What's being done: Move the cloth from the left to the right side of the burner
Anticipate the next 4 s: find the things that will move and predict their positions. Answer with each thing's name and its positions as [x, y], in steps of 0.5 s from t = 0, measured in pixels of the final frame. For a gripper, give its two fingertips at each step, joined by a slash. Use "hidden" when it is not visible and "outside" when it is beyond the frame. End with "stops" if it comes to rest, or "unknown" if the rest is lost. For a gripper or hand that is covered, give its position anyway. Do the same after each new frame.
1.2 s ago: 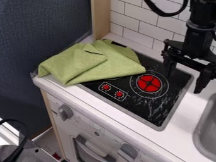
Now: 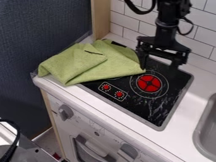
green cloth: [92, 63] [92, 63] [92, 63] [92, 63] [98, 71] [109, 81] [134, 95] [142, 98] [143, 99]
black robot gripper: [143, 69]/[170, 78] [133, 70]/[158, 76] [128, 71]/[147, 74] [131, 73]/[140, 74] [143, 79]/[150, 80] [159, 90]/[166, 91] [187, 112]/[194, 113] [183, 96]/[204, 101] [177, 80]/[214, 87]

